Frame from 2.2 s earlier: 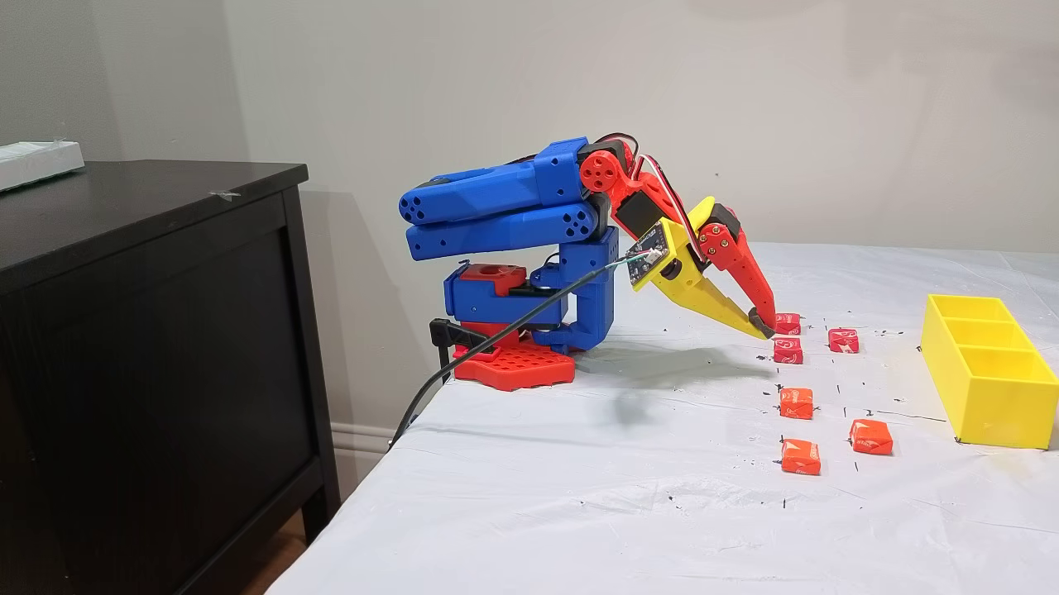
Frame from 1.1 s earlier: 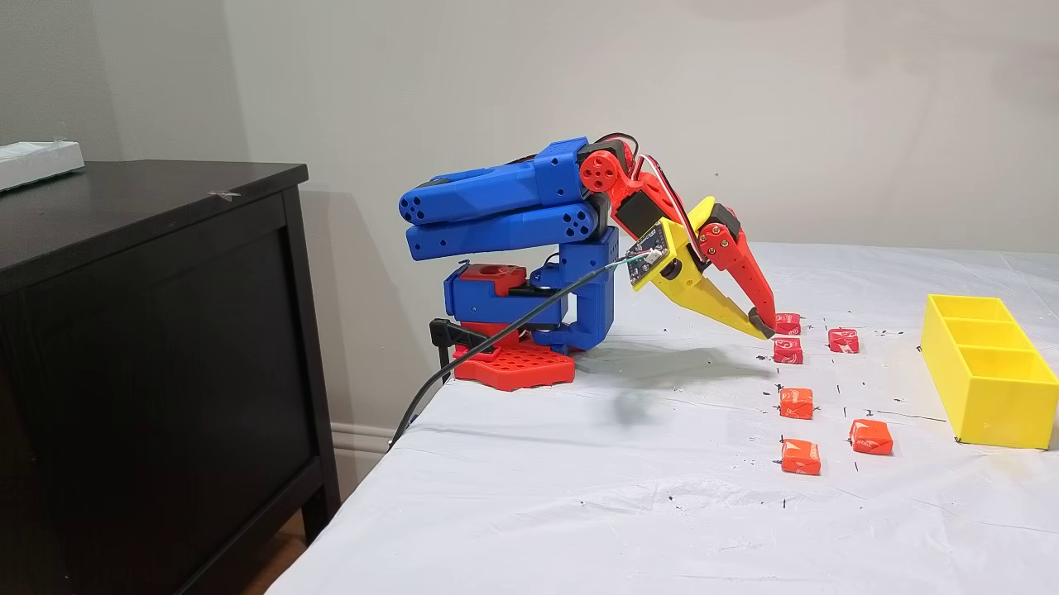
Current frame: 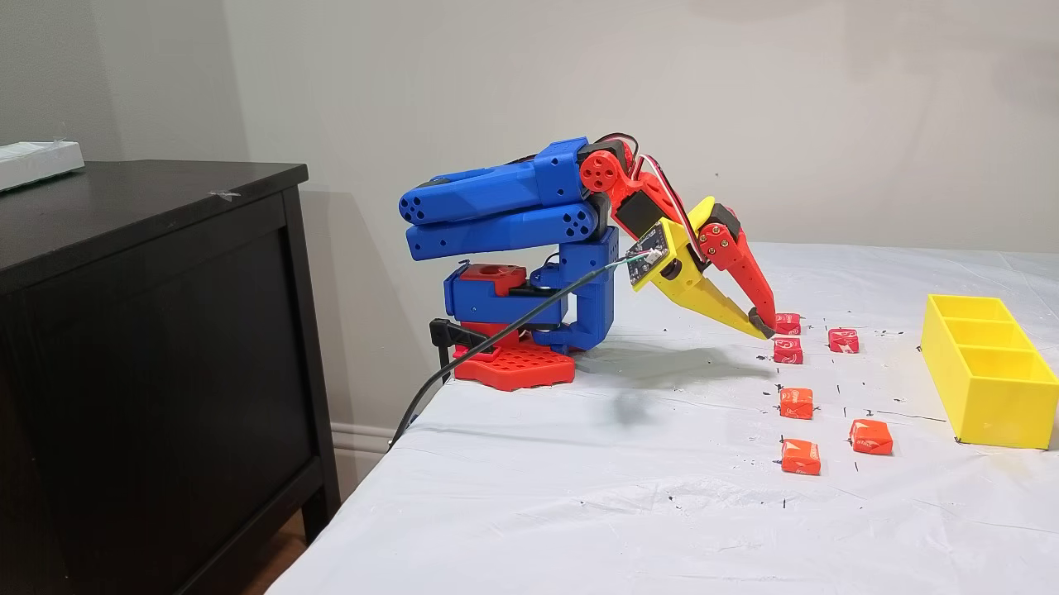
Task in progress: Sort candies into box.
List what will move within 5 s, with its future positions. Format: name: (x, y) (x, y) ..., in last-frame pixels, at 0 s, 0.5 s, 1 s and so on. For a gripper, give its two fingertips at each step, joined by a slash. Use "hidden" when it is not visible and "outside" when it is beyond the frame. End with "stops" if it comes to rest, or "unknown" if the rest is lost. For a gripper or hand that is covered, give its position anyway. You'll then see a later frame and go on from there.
yellow and red gripper: (764, 337)/(771, 334) (747, 330)/(755, 327) (754, 265)/(762, 262) (745, 256)/(753, 255) (752, 258)/(762, 258) (755, 279)/(769, 278) (754, 301)/(818, 292) (748, 318)/(824, 307) (758, 321)/(832, 308) (765, 331)/(834, 317) (774, 331)/(817, 326)

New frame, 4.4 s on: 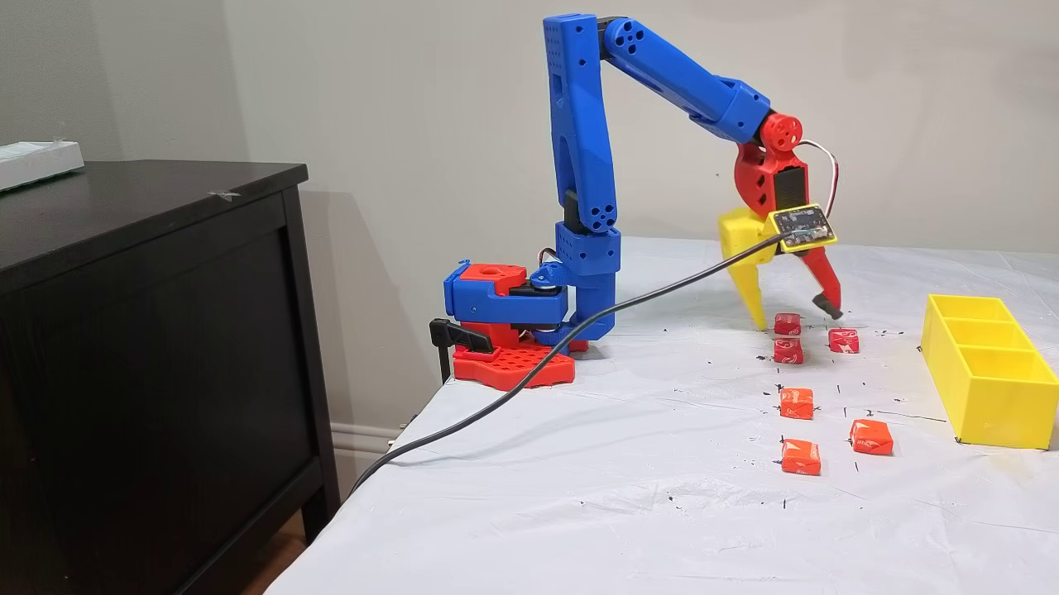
dark pink wrapped candy: (788, 324) (790, 324) (790, 324) (796, 308) (874, 247) (952, 256) (961, 286) hidden hidden hidden hidden
yellow and red gripper: (763, 331)/(837, 316) (772, 331)/(821, 324) (773, 329)/(811, 325) (778, 315)/(808, 308) (860, 258)/(890, 243) (940, 268)/(970, 250) (948, 299)/(973, 282) (928, 292)/(949, 280) (909, 285)/(925, 278) (865, 279)/(875, 278) (822, 316)/(846, 314)

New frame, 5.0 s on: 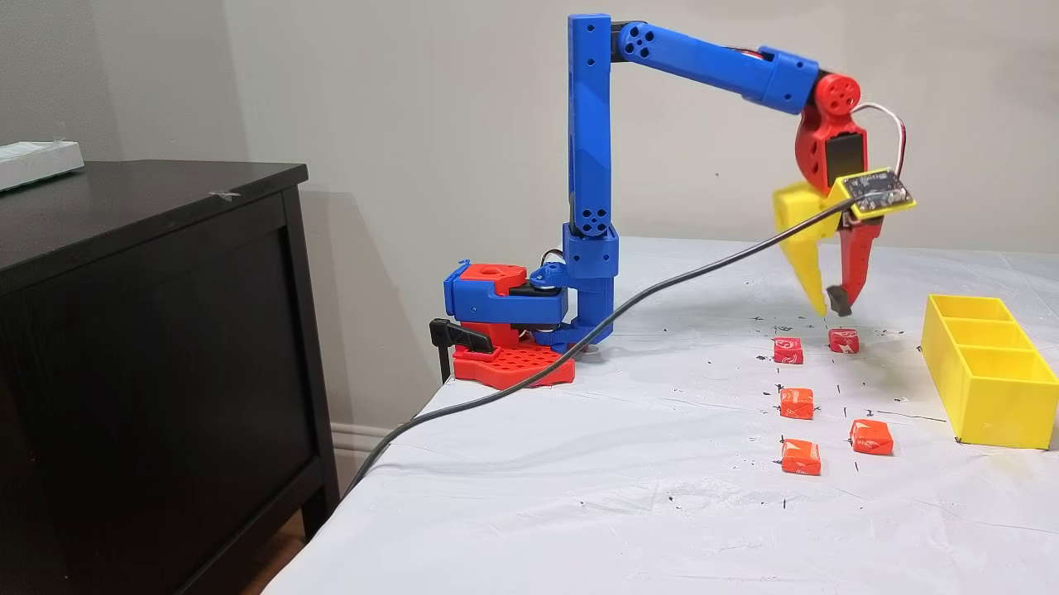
dark pink wrapped candy: (844, 340) (844, 340) (844, 340) (846, 340) (870, 298) (937, 272) hidden hidden hidden hidden hidden
yellow and red gripper: (822, 316)/(846, 314) (829, 327)/(890, 314) (824, 340)/(884, 331) (825, 347)/(872, 342) (853, 307)/(888, 300) (921, 285)/(958, 271) (955, 294)/(1000, 278) (953, 305)/(1009, 290) (951, 316)/(1019, 301) (902, 321)/(957, 310) (822, 321)/(849, 317)

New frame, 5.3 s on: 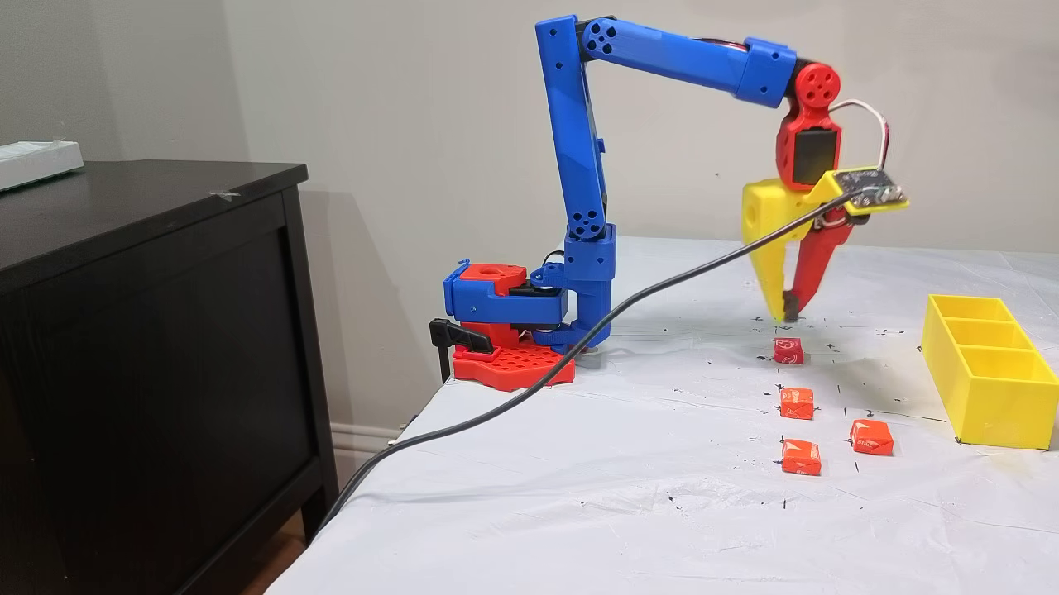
dark pink wrapped candy: (788, 350) (788, 350) (788, 350) (788, 350) (820, 331) (918, 275) (960, 299) (986, 325) (988, 337) hidden hidden
yellow and red gripper: (779, 321)/(791, 321) (767, 338)/(820, 333) (762, 351)/(832, 343) (765, 359)/(818, 354) (803, 341)/(836, 334) (903, 289)/(941, 277) (941, 314)/(984, 302) (965, 338)/(1013, 327) (971, 346)/(1032, 332) (959, 342)/(1027, 327) (903, 337)/(936, 330)

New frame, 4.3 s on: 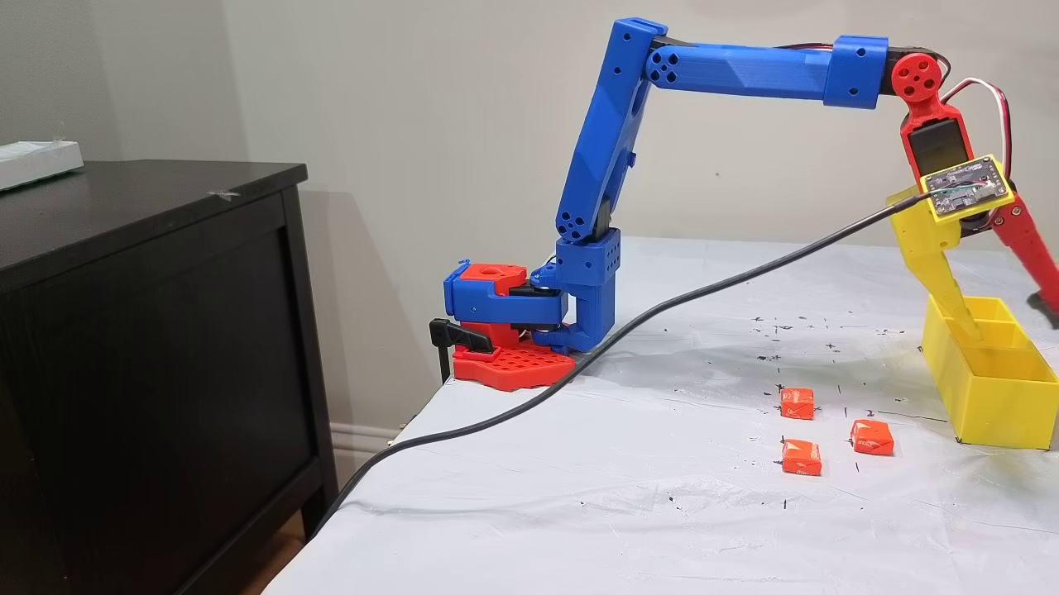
orange wrapped candy: (796, 402) (796, 402) (796, 402) (796, 402) (796, 402) (796, 402) (796, 402) (793, 394) (816, 367) (880, 318) (944, 269)
yellow and red gripper: (978, 344)/(1057, 326) (922, 339)/(966, 329) (865, 334)/(875, 332) (806, 364)/(829, 367) (777, 374)/(841, 377) (772, 388)/(844, 392) (770, 405)/(841, 410) (770, 402)/(826, 407) (797, 375)/(837, 377) (863, 329)/(902, 326) (928, 284)/(967, 276)

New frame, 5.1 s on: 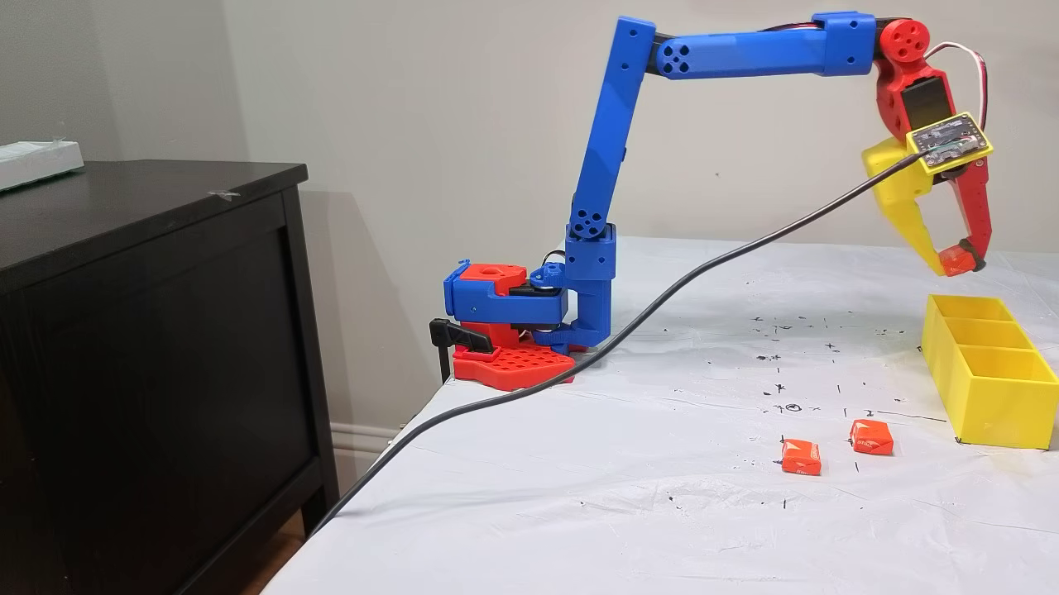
orange wrapped candy: (870, 436) (870, 436) (870, 436) (870, 436) (870, 436) (870, 436) (870, 436) (870, 436) (867, 427) (863, 417) (878, 384)
yellow and red gripper: (942, 274)/(980, 266) (944, 276)/(991, 267) (946, 278)/(1002, 269) (926, 299)/(985, 291) (893, 331)/(949, 326) (859, 364)/(913, 362) (844, 407)/(920, 403) (834, 428)/(925, 426) (836, 425)/(910, 423) (839, 421)/(895, 419) (858, 393)/(902, 389)

